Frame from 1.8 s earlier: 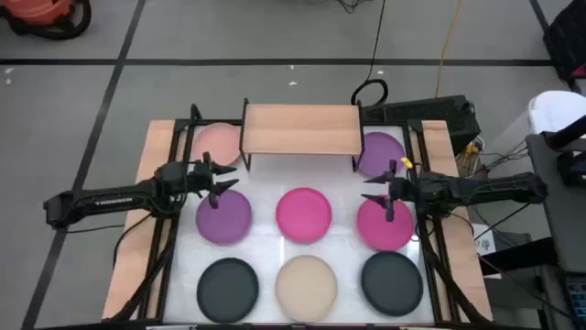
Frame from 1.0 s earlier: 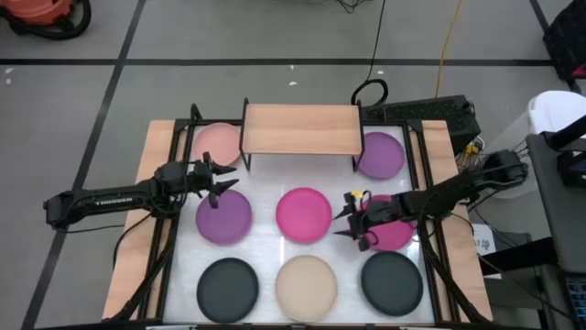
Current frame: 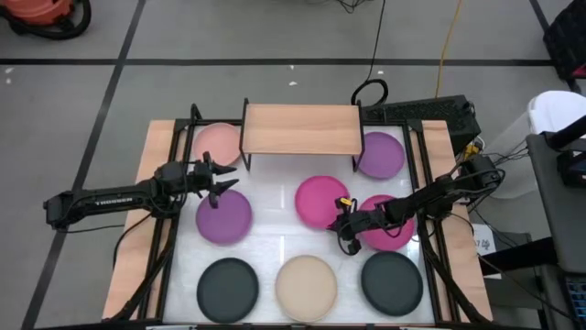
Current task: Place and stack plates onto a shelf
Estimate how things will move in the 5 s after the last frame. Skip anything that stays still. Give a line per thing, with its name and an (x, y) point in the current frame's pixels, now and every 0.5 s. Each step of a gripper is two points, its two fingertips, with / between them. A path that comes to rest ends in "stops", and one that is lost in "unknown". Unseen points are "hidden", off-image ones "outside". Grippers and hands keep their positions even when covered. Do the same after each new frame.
bright pink plate: (322, 203) (325, 162) (328, 121) stops
robot's right gripper: (326, 228)/(326, 228) (315, 213)/(315, 213) (323, 150)/(323, 150) (325, 148)/(325, 148) (327, 148)/(327, 145) (330, 149)/(332, 141) (347, 150)/(349, 140) (363, 156)/(364, 145) (351, 181)/(351, 172) (355, 189)/(354, 179) (356, 189)/(355, 179)

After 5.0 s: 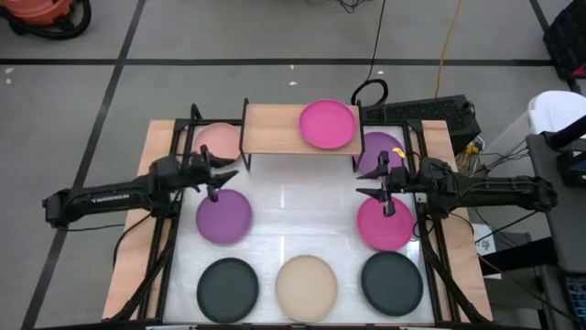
peach plate: (218, 145) (218, 145) (216, 144) (212, 143) (201, 138) (213, 99) (295, 103) (324, 119) stops
robot's left gripper: (237, 162)/(240, 172) (223, 164)/(229, 172) (218, 163)/(224, 170) (221, 164)/(222, 166) (221, 152)/(221, 152) (235, 118)/(235, 118) (306, 128)/(306, 128) (323, 139)/(323, 141) (322, 132)/(323, 143) (300, 119)/(304, 127) (285, 137)/(288, 145)
robot's right gripper: (356, 189)/(355, 179) (356, 188)/(355, 179) (356, 189)/(355, 179) (356, 189)/(355, 179) (356, 190)/(355, 180) (356, 189)/(355, 180) (363, 186)/(362, 176) (370, 187)/(369, 177) (369, 188)/(368, 178) (366, 189)/(366, 181) (362, 182)/(364, 174)

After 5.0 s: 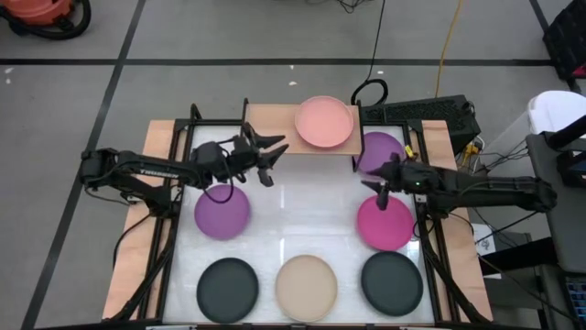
purple plate: (379, 155) (378, 155) (378, 155) (377, 156) (381, 157) (387, 153) (383, 122) (366, 104) (345, 106) (328, 108) (331, 111)
robot's right gripper: (362, 182)/(364, 174) (366, 186)/(370, 180) (372, 183)/(377, 178) (370, 182)/(376, 176) (373, 183)/(375, 181) (372, 171)/(372, 170) (373, 139)/(373, 139) (357, 117)/(357, 117) (318, 124)/(318, 124) (323, 134)/(323, 134) (325, 136)/(325, 136)

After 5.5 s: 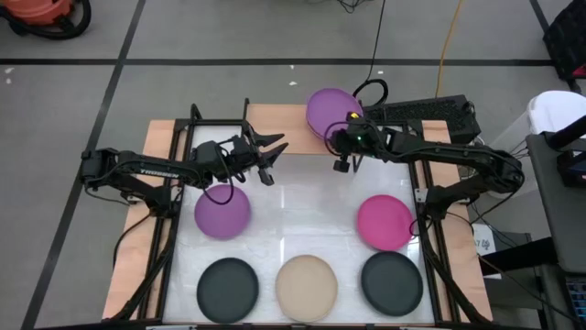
purple plate: (222, 212) (222, 212) (222, 212) (222, 212) (220, 211) (220, 209) (221, 208) (222, 207) (259, 188) (303, 141) (323, 111)
robot's left gripper: (285, 135)/(288, 143) (285, 135)/(288, 143) (296, 170)/(297, 178) (255, 203)/(258, 210) (249, 220)/(253, 226) (250, 221)/(254, 227) (243, 219)/(247, 225) (241, 221)/(244, 226) (260, 234)/(260, 234) (297, 170)/(297, 170) (311, 131)/(311, 131)
robot's right gripper: (329, 139)/(329, 139) (327, 144)/(329, 135) (353, 160)/(355, 150) (349, 189)/(349, 179) (350, 187)/(351, 177) (350, 187)/(351, 177) (350, 188)/(350, 178) (350, 188)/(350, 178) (352, 186)/(353, 176) (365, 183)/(365, 173) (366, 190)/(365, 179)

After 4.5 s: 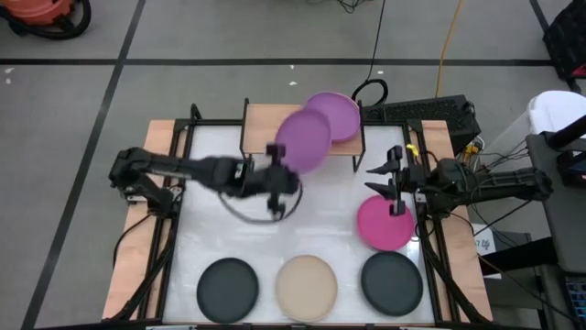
purple plate: (303, 141) (323, 111) (328, 106) (333, 112) stops
robot's left gripper: (297, 170)/(297, 170) (311, 131)/(311, 131) (314, 133)/(314, 133) (321, 126)/(320, 133) (317, 116)/(319, 129) (305, 125)/(310, 138) (293, 136)/(299, 148) (293, 137)/(299, 149) (293, 137)/(299, 149) (285, 137)/(291, 150) (278, 131)/(285, 143)
robot's right gripper: (365, 183)/(365, 173) (366, 190)/(365, 179) (365, 191)/(364, 180) (364, 191)/(364, 181) (363, 193)/(362, 183) (360, 184)/(361, 174) (359, 186)/(360, 176) (369, 214)/(369, 206) (364, 211)/(364, 203) stops

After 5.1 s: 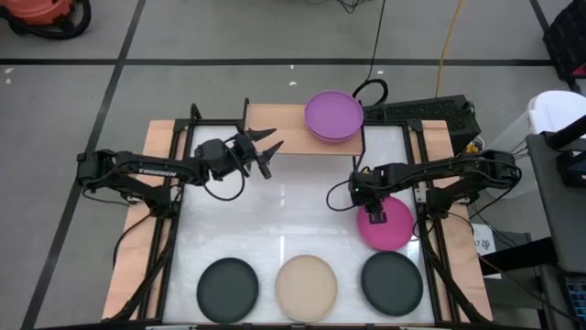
bright pink plate: (385, 223) (375, 228) (351, 217) (323, 194) (293, 141) (275, 116) stops
dark green plate: (392, 283) (395, 293) stops
robot's left gripper: (277, 130)/(283, 142) (276, 130)/(283, 141) (276, 130)/(283, 141) (267, 134)/(273, 147) (240, 137)/(248, 149) (223, 137)/(230, 147) (223, 137)/(230, 148) (223, 137)/(230, 148) (223, 137)/(230, 148) (223, 136)/(230, 146) (241, 143)/(248, 155)
robot's right gripper: (367, 208)/(365, 201) (367, 204)/(367, 203) (353, 192)/(353, 192) (334, 163)/(334, 163) (308, 113)/(308, 113) (290, 93)/(290, 93) (289, 95)/(289, 95) (288, 99)/(288, 99) (289, 103)/(289, 101) (289, 101)/(289, 100) (301, 104)/(301, 102)

